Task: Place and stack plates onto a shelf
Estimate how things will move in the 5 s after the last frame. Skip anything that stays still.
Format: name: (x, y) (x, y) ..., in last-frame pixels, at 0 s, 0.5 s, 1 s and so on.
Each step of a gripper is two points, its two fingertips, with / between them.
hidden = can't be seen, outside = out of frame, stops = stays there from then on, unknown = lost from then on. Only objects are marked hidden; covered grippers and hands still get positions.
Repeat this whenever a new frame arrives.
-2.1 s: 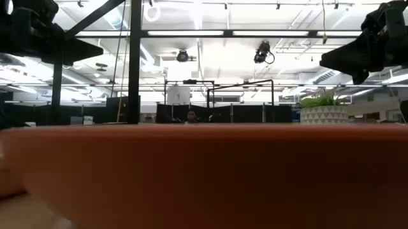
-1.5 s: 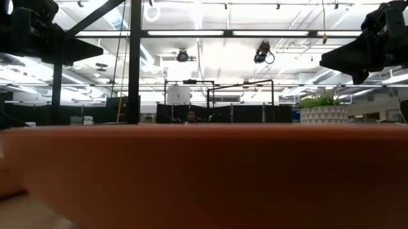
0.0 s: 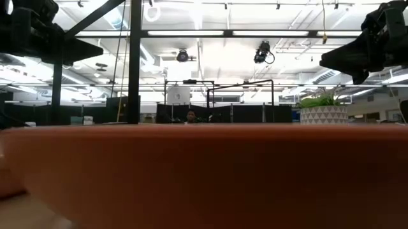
dark green plate: hidden hidden hidden hidden hidden hidden hidden hidden (335, 118) (284, 73) (236, 94)
robot's left gripper: (104, 50)/(103, 49) (103, 43)/(102, 42) outside outside outside stops
robot's right gripper: (321, 59)/(319, 64) (320, 51)/(319, 57) (319, 23)/(317, 30) (298, 50)/(296, 54) (326, 74)/(317, 78) (386, 84)/(350, 95) outside/(397, 149) outside outside (336, 70)/(334, 70) (266, 93)/(265, 93)

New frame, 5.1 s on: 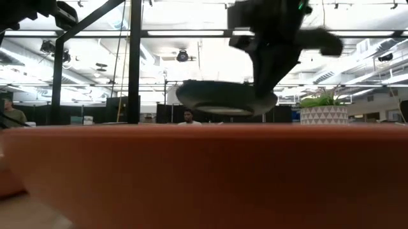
dark green plate: (226, 99) (225, 116) (225, 123) stops
pink plate: hidden hidden hidden hidden hidden hidden hidden (313, 102) (257, 80) (229, 102) (224, 108)
robot's right gripper: (260, 99)/(259, 99) (250, 120)/(249, 120) (253, 127)/(250, 125) (255, 113)/(249, 109) (293, 96)/(287, 94) (360, 147)/(349, 140) (363, 151)/(360, 149) (348, 81)/(347, 81) (280, 75)/(279, 75) (252, 101)/(251, 101) (248, 105)/(244, 104)

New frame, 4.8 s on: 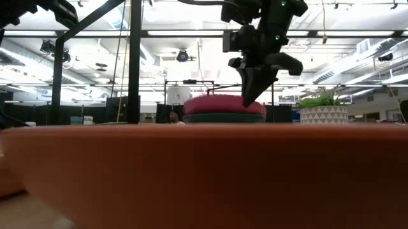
pink plate: (224, 107) (224, 110) (224, 114) stops
robot's left gripper: outside outside (104, 19)/(104, 18) (118, 35)/(119, 34) (130, 93)/(130, 92) (110, 120)/(115, 118) (82, 132)/(86, 133) (84, 135)/(88, 137) (85, 136)/(89, 138) (83, 142)/(86, 143) (82, 134)/(82, 134)
robot's right gripper: (246, 105)/(244, 105) (247, 81)/(243, 80) (273, 89)/(270, 88) (283, 68)/(279, 68) (293, 51)/(287, 52) (308, 75)/(300, 75) (309, 74)/(300, 73) (308, 70)/(299, 71) (326, 53)/(314, 54) (332, 48)/(319, 50) (335, 47)/(321, 50)

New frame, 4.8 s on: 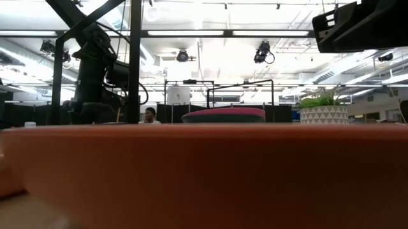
blue-grey plate: hidden (95, 114) (135, 111) (175, 108) (215, 105) (220, 109) (224, 112) stops
robot's left gripper: (84, 142)/(84, 142) (94, 108)/(94, 108) (142, 73)/(142, 73) (173, 99)/(173, 99) (185, 108)/(186, 108) (188, 108)/(195, 104) (149, 114)/(155, 114) (133, 129)/(137, 131) (127, 141)/(127, 143) (120, 145)/(119, 146) (113, 135)/(113, 135)
robot's right gripper: (334, 48)/(320, 50) (333, 48)/(319, 50) (331, 72)/(320, 73) (328, 68)/(317, 68) (328, 68)/(317, 68) (328, 67)/(317, 68) (331, 73)/(320, 74) (335, 78)/(324, 80) stops

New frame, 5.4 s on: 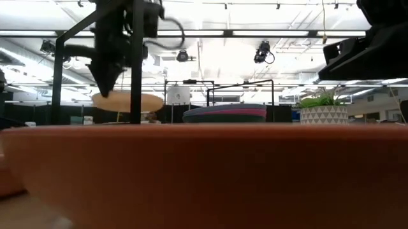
peach plate: (127, 102) (149, 79) (157, 68) (149, 93) (153, 108) (155, 119) stops
black metal frame shelf: (171, 114) (171, 114) (171, 114) (175, 115) (182, 116) (186, 116) stops
robot's left gripper: (110, 98)/(109, 98) (112, 79)/(111, 79) (110, 74)/(109, 74) (107, 91)/(106, 91) (121, 91)/(116, 92) (135, 78)/(124, 81) (147, 48)/(142, 49) (72, 20)/(70, 10) outside outside outside
robot's right gripper: (328, 77)/(319, 77) (302, 75)/(296, 76) (292, 75)/(288, 76) (286, 79)/(283, 80) (286, 79)/(282, 80) (287, 78)/(283, 79) (247, 62)/(244, 62) (243, 80)/(241, 79) (282, 73)/(277, 72) (281, 68)/(276, 67) (284, 67)/(277, 66)

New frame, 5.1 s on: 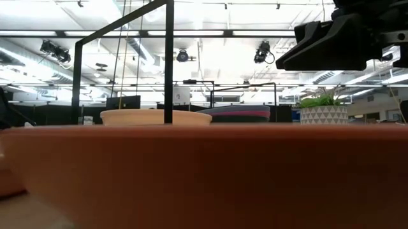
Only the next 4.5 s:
pale green plate: hidden hidden hidden (163, 5) (158, 69) (153, 85) (155, 105) (156, 111) stops
robot's left gripper: outside outside outside outside (181, 55)/(182, 55) (176, 65)/(176, 65) (172, 74)/(173, 73) (202, 43)/(205, 34) outside outside
robot's right gripper: (284, 67)/(277, 66) (283, 68)/(277, 67) (280, 69)/(274, 68) (285, 78)/(279, 77) (292, 92)/(287, 90) (292, 92)/(287, 90) (294, 93)/(288, 91) (294, 92)/(288, 90) (298, 91)/(292, 89) (293, 88)/(287, 87)

